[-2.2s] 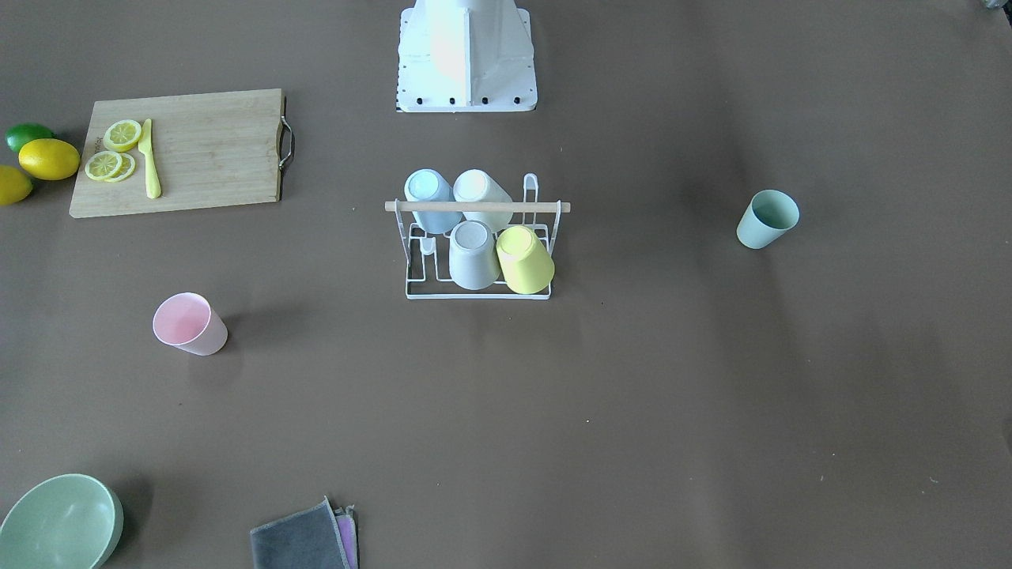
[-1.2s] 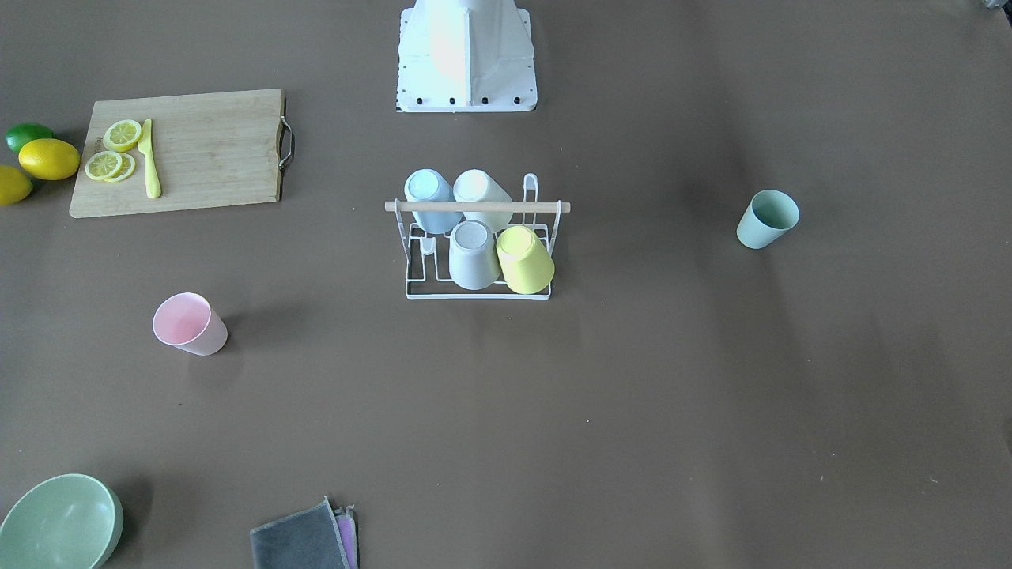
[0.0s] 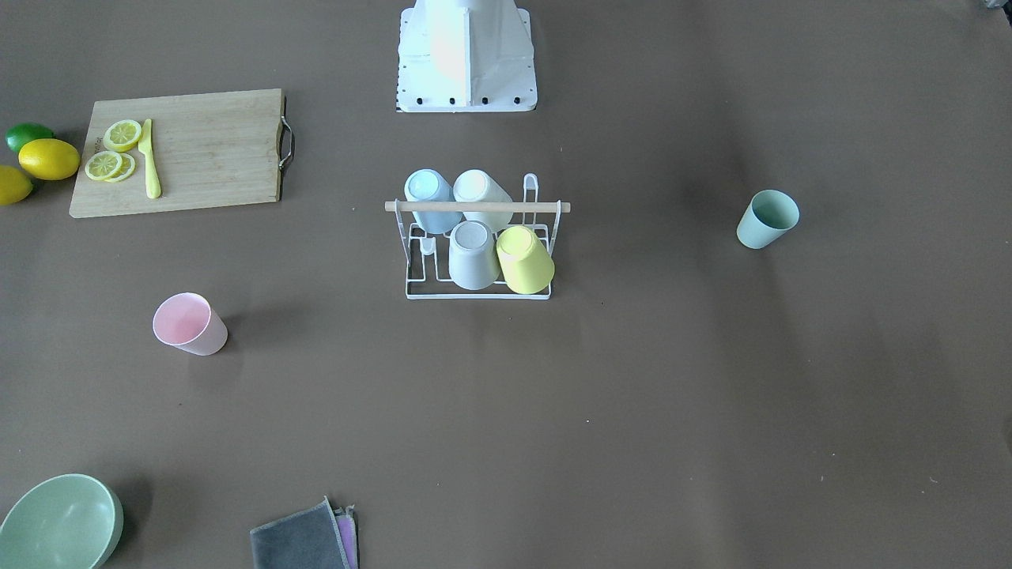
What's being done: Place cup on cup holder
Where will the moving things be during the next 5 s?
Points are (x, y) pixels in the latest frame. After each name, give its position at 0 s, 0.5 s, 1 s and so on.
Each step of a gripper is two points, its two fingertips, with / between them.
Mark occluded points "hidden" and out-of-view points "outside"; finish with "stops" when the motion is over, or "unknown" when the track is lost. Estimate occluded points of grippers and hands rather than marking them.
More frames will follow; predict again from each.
robot's left gripper: outside outside outside outside outside outside outside outside outside outside outside/(993, 255)
robot's right gripper: outside outside outside outside outside outside outside outside outside outside (20, 306)/outside

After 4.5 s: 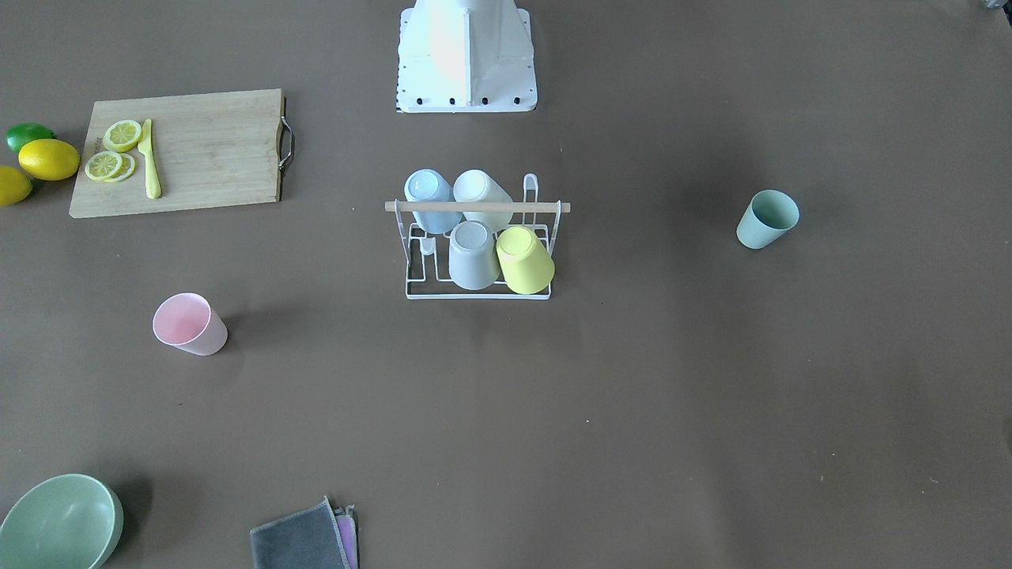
robot's left gripper: outside outside/(987, 261) (988, 309)/(920, 298) (910, 328)/(847, 315) (849, 309)/(790, 302) (825, 276)/(767, 272) (809, 252)/(754, 246) (795, 247)/(743, 243) (794, 246)/(742, 243) stops
robot's right gripper: outside (22, 305)/outside (39, 293)/outside (74, 291)/outside (106, 290)/(29, 333) (142, 304)/(73, 354) (181, 317)/(124, 371) (203, 324)/(157, 380) (220, 318)/(184, 373) (236, 311)/(207, 364) (236, 308)/(213, 361)

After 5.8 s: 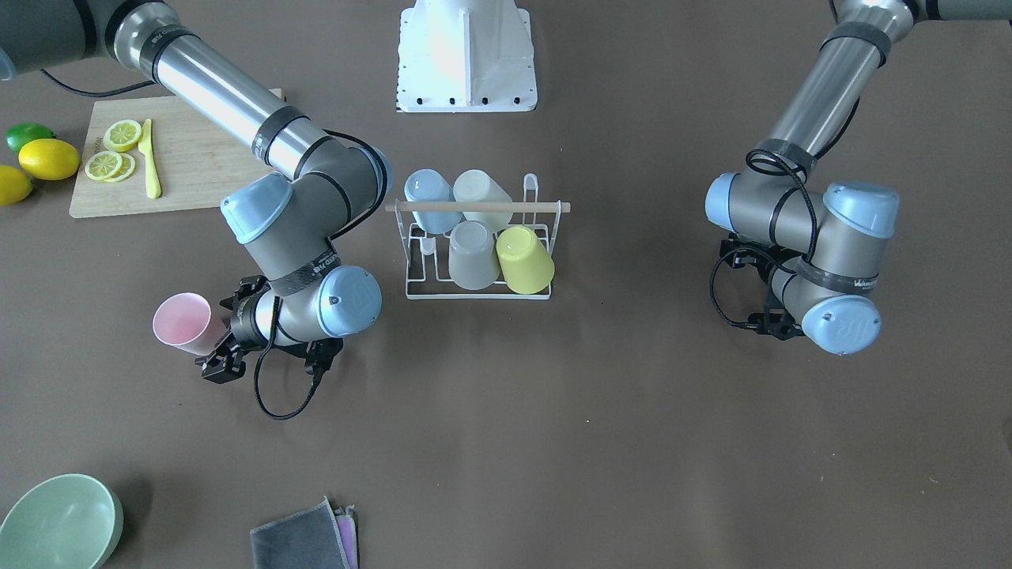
pink cup: (190, 324) (190, 324) (188, 324) (186, 324) (184, 324) (181, 323) (177, 323) (174, 323) (169, 325) (162, 327) (152, 331)
robot's left gripper: (783, 240)/(732, 238) (785, 236)/(735, 233) (784, 234)/(734, 230) (783, 232)/(733, 229) (780, 231)/(730, 228) (779, 230)/(730, 227) (778, 227)/(730, 225) (772, 214)/(736, 214) (772, 201)/(735, 201) (794, 181)/(753, 177) (838, 180)/(792, 170)
robot's right gripper: (225, 306)/(203, 359) (218, 305)/(197, 358) (211, 307)/(191, 360) (207, 308)/(187, 361) (203, 307)/(183, 361) (202, 307)/(182, 361) (200, 308)/(179, 361) (195, 309)/(174, 363) (189, 308)/(168, 361) (186, 314)/(170, 353) (179, 317)/(162, 356)

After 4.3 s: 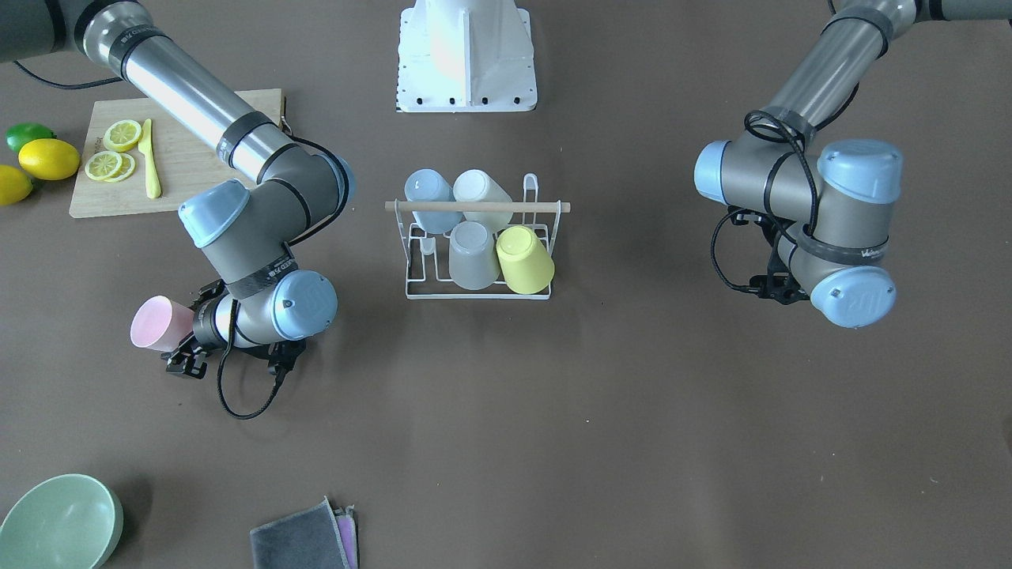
pink cup: (166, 326) (157, 329) (147, 333) (119, 343) (87, 356) hidden hidden hidden (37, 329) (61, 324) (91, 328)
mint green cup: hidden hidden (827, 179) (803, 200) (774, 227) (713, 200) (668, 174) (630, 152) (590, 136) (550, 133) (537, 127)
robot's left gripper: (779, 193)/(741, 191) (821, 175)/(777, 168) (843, 193)/(795, 181) (843, 214)/(792, 199) (793, 258)/(743, 237) (719, 242)/(670, 212) (654, 197)/(611, 158) (608, 192)/(571, 148) (596, 179)/(559, 132) (549, 170)/(512, 129) (533, 160)/(497, 122)
robot's right gripper: (188, 311)/(169, 358) (184, 315)/(167, 354) (172, 321)/(154, 361) (149, 339)/(126, 380) (127, 351)/(96, 392) (77, 352)/(34, 394) (58, 322)/(10, 362) (55, 308)/(7, 349) (78, 308)/(38, 349) (104, 302)/(69, 346) (132, 314)/(102, 361)

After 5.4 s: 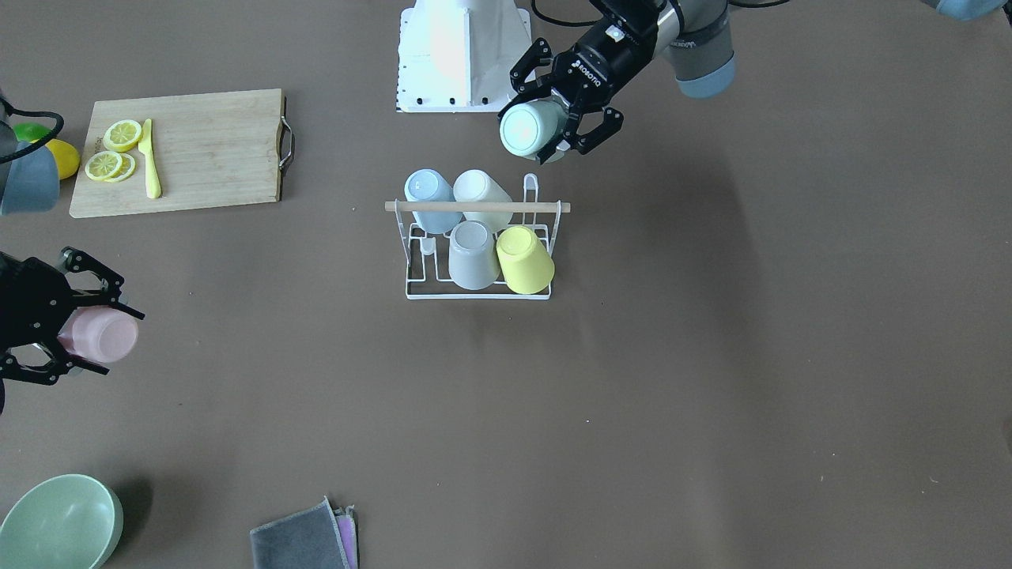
pink cup: (98, 333) (114, 319) (159, 297) (230, 261) (307, 221) (361, 210) (399, 217) (425, 224) (433, 229) stops
mint green cup: (534, 128) (526, 135) (525, 142) (526, 148) (526, 154) (526, 159) (525, 163) (526, 171) (529, 183) (531, 193) (531, 193)
robot's left gripper: (534, 160)/(499, 125) (526, 165)/(494, 132) (524, 171)/(491, 141) (526, 171)/(493, 141) (528, 178)/(495, 149) (524, 186)/(491, 157) (524, 190)/(492, 161) (528, 193)/(493, 162) (537, 191)/(492, 152) (515, 181)/(469, 139) (506, 165)/(456, 122)
robot's right gripper: (141, 318)/(109, 366) (160, 308)/(125, 358) (198, 288)/(162, 339) (309, 250)/(280, 300) (369, 200)/(346, 254) (407, 189)/(386, 246) (448, 197)/(432, 245) (460, 212)/(448, 254) stops

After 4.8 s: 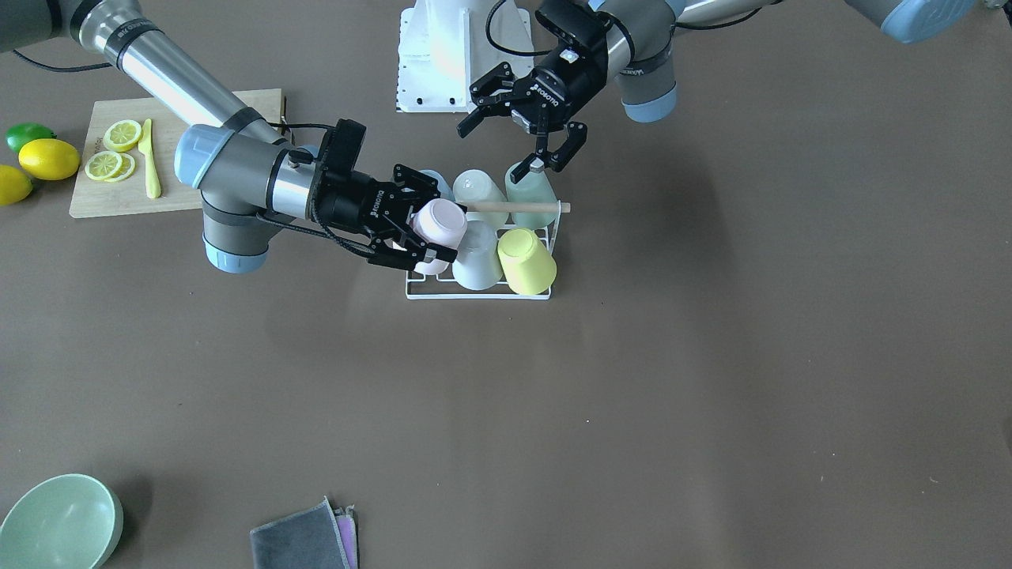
pink cup: (436, 234) (432, 240) (428, 248) (424, 256) stops
robot's left gripper: (510, 178)/(461, 136) (506, 148)/(451, 102) (584, 213)/(521, 162) (765, 263)/(696, 215) (842, 279)/(772, 252) (923, 270)/(853, 266) outside/(942, 239) outside/(997, 208) outside outside outside
robot's right gripper: (467, 217)/(458, 256) (458, 216)/(449, 254) (457, 214)/(448, 253) (456, 203)/(443, 259) (437, 225)/(420, 286) (367, 289)/(339, 355) (261, 382)/(207, 430) (120, 454)/(42, 479) (48, 425)/outside outside outside

